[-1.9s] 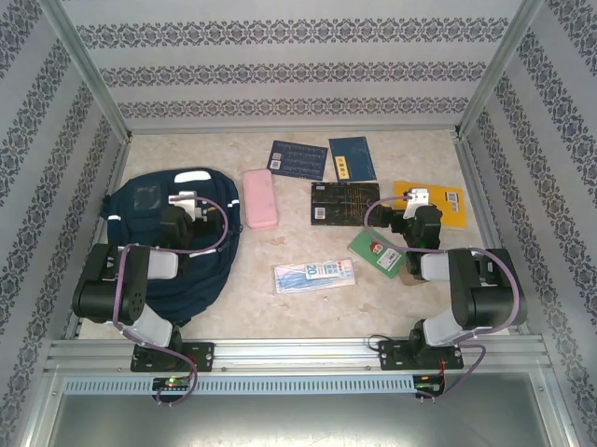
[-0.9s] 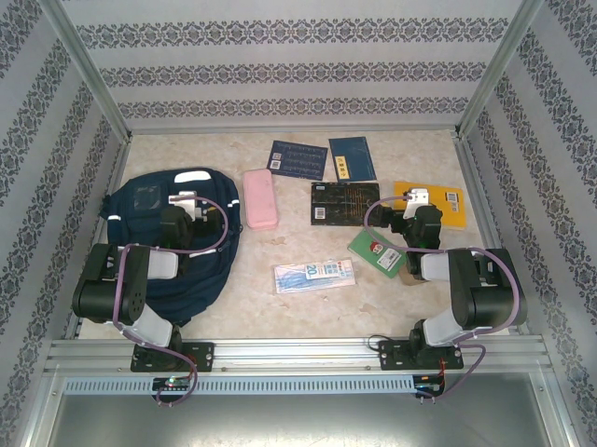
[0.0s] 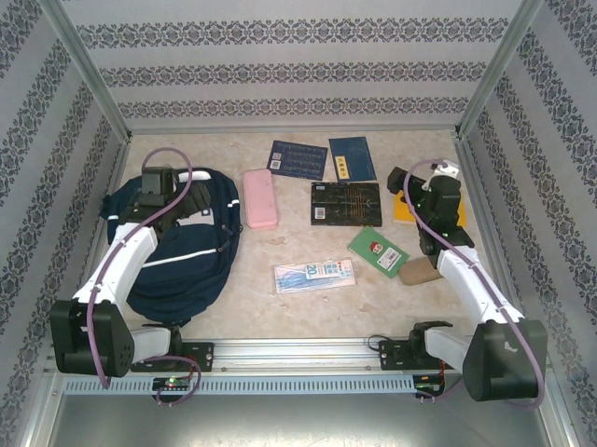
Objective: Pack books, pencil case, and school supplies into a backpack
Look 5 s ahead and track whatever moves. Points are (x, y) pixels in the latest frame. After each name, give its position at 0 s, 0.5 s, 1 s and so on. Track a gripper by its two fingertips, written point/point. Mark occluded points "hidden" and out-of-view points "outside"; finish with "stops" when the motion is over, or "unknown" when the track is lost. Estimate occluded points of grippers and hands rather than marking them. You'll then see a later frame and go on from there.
navy backpack: (173, 241) (173, 241) (173, 241) (181, 239) (203, 234) (216, 231) (216, 231) (215, 231) (215, 225) (215, 214) (215, 203)
pink pencil case: (260, 199) (260, 199) (260, 199) (270, 201) (293, 206) (307, 210) (307, 210) (307, 210) (308, 209) stops
black book: (346, 204) (346, 204) (346, 204) (348, 204) (353, 204) (356, 204) (356, 204) (356, 204) (358, 204) (360, 205) (362, 206)
robot's left gripper: (149, 209)/(180, 196) (173, 225)/(199, 217) (197, 202)/(216, 200) (213, 193)/(215, 193) (256, 197)/(256, 197) (239, 198)/(255, 198) (192, 256)/(209, 247) (186, 287)/(202, 272) (168, 271)/(180, 263) (171, 247)/(190, 238) (223, 246)/(240, 245)
robot's right gripper: (399, 170)/(429, 183) (323, 201)/(355, 201) (296, 212)/(327, 207) (301, 211)/(334, 207) (313, 212)/(346, 209) (312, 214)/(341, 213) (290, 209)/(301, 209) (282, 210)/(290, 211) (285, 211)/(286, 211) (274, 213)/(288, 214) (276, 220)/(289, 222)

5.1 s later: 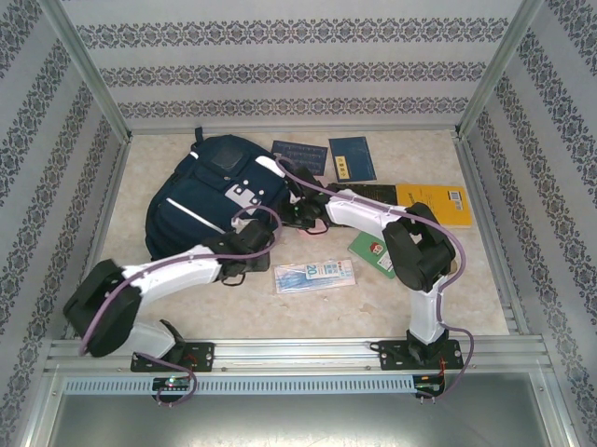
navy backpack: (215, 201) (215, 201) (215, 199) (215, 198) (215, 198) (211, 196) (210, 193) (210, 191) (209, 188) (218, 190) (226, 191)
robot's left gripper: (230, 245)/(246, 244) (245, 230)/(257, 230) (250, 228)/(253, 228) (240, 225)/(241, 225) (222, 240)/(225, 239) (201, 246)/(205, 245) (196, 240)/(208, 237) (222, 233)/(236, 229) (228, 225)/(234, 223) (220, 225)/(220, 225) (190, 239)/(190, 239)
robot's right gripper: (276, 219)/(289, 222) (284, 223)/(297, 226) (283, 223)/(296, 226) (281, 220)/(294, 223) (271, 211)/(285, 216) (274, 216)/(275, 217) (267, 213)/(267, 213) (264, 214)/(265, 215) (264, 214)/(265, 214) (267, 208)/(268, 209) (284, 184)/(285, 185)

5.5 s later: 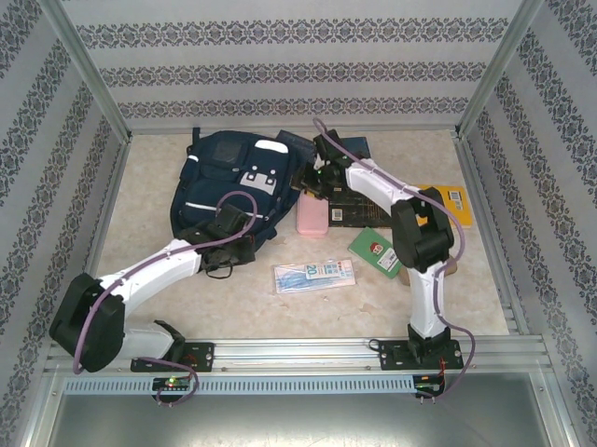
navy backpack: (235, 193) (234, 197) (239, 195) (250, 193) (263, 194) (264, 194) (264, 193) (267, 192) (264, 192) (247, 193) (237, 196)
pink pencil case: (312, 207) (312, 207) (312, 207) (317, 205) (324, 202) hidden hidden hidden hidden hidden (340, 186)
black book: (363, 206) (363, 206) (363, 206) (366, 205) (372, 203) (379, 202) (379, 202) (385, 198) (393, 194) stops
yellow book: (434, 206) (434, 206) (434, 206) (437, 205) (443, 204) (449, 202) (449, 202) (455, 200) (462, 199) stops
blue booklet with yellow label: (353, 159) (353, 159) (353, 159) (353, 159) (354, 158) (355, 156) (356, 155) (358, 150) (361, 144) stops
robot's left gripper: (232, 244)/(232, 244) (252, 247)/(252, 247) (225, 240)/(225, 240) (207, 238)/(207, 238) (266, 239)/(266, 239) (280, 244)/(281, 244) (280, 246)/(281, 246) (237, 237)/(238, 237) (203, 232)/(203, 232) (183, 244)/(184, 244) (175, 246)/(199, 238)
robot's right gripper: (294, 186)/(306, 192) (280, 229)/(286, 233) (292, 212)/(293, 213) (306, 184)/(306, 185) (323, 187)/(338, 193) (307, 231)/(321, 237) (307, 238)/(308, 239) (326, 220)/(327, 220) (325, 217)/(326, 217) (307, 206)/(308, 206) (311, 191)/(325, 194)

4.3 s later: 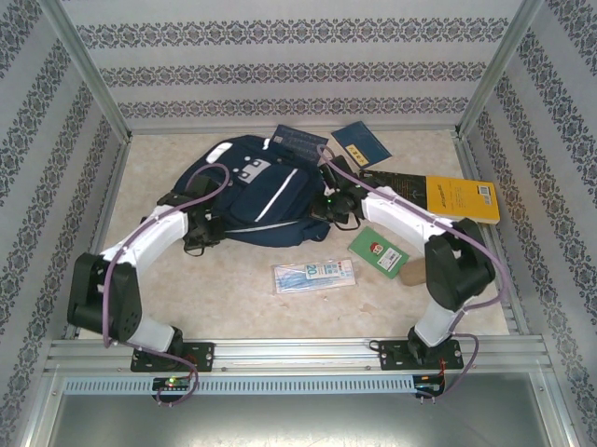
navy backpack: (254, 192) (237, 196) (236, 196) (236, 196) (235, 196) (209, 196) stops
pink pencil case: hidden (340, 186) (340, 186) (340, 186) (334, 186) (307, 181) stops
black book: (393, 194) (393, 194) (393, 194) (393, 194) (384, 193) (352, 196) stops
yellow book: (462, 199) (462, 199) (462, 199) (462, 199) (462, 199) (462, 199) (462, 199) (441, 208) (420, 217) stops
navy booklet with white text: (298, 146) (298, 146) (298, 146) (298, 146) (298, 146) (281, 142) stops
robot's left gripper: (190, 237)/(191, 237) (175, 248)/(190, 244) (191, 229)/(221, 220) (217, 220)/(247, 213) (220, 218)/(250, 212) (220, 219)/(250, 213) (219, 219)/(249, 213) (220, 219)/(250, 213) (229, 220)/(258, 213) (263, 223)/(289, 214) (281, 220)/(306, 211)
robot's right gripper: (317, 212)/(318, 213) (301, 198)/(311, 200) (354, 181)/(368, 186) (421, 189)/(434, 197) (417, 195)/(428, 204) (376, 203)/(387, 211) (423, 191)/(434, 199) (412, 199)/(421, 207) (374, 215)/(385, 221) (369, 168)/(385, 174) (368, 169)/(387, 178)

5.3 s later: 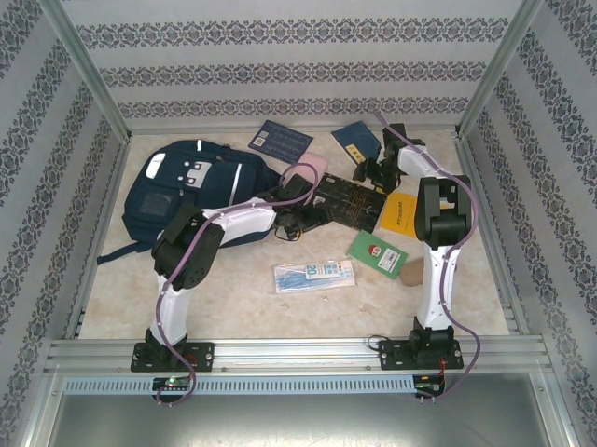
pink pencil case: (305, 180) (305, 176) (314, 168) (322, 161) stops
black book: (348, 203) (344, 213) (343, 210) (335, 209) (329, 209) (329, 209) (332, 207) (334, 207) (336, 207) (337, 203) (338, 183)
robot's left gripper: (289, 220)/(313, 211) (296, 213)/(318, 203) (298, 205)/(321, 196) (293, 194)/(316, 186) (277, 202)/(300, 195) (284, 206)/(304, 197) (292, 199)/(308, 187) (305, 188)/(317, 179) (301, 202)/(309, 198) (310, 197)/(312, 196) (322, 168)/(324, 166)
robot's right gripper: (358, 181)/(375, 189) (348, 194)/(364, 201) (352, 198)/(368, 205) (348, 204)/(364, 211) (339, 209)/(356, 214) (334, 213)/(349, 216) (338, 211)/(352, 215) (340, 211)/(354, 216) (339, 212)/(353, 218) (348, 200)/(362, 212) (349, 175)/(356, 196)

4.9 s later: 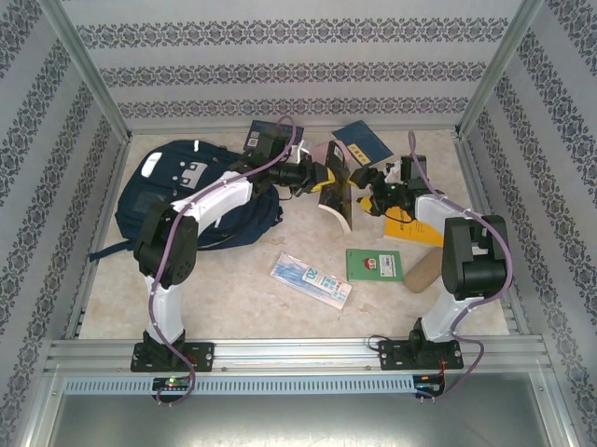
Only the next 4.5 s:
black book: (337, 186) (341, 170) (338, 163) (334, 158) (332, 151) (331, 157) (329, 164) (326, 175) (314, 181) (302, 187)
robot's left gripper: (320, 173)/(322, 171) (322, 151)/(323, 149) (310, 150)/(312, 148) (309, 147)/(310, 144) (309, 128)/(310, 125) (300, 149)/(301, 147) (283, 165)/(291, 156) (215, 180)/(234, 179) (216, 196)/(230, 201) (216, 184)/(217, 184)
robot's right gripper: (348, 180)/(358, 199) (352, 159)/(349, 181) (352, 156)/(349, 167) (346, 153)/(341, 172) (338, 148)/(333, 166) (344, 155)/(343, 159) (343, 160)/(341, 164) (338, 173)/(337, 177) (332, 176)/(332, 180) (320, 181)/(320, 185)

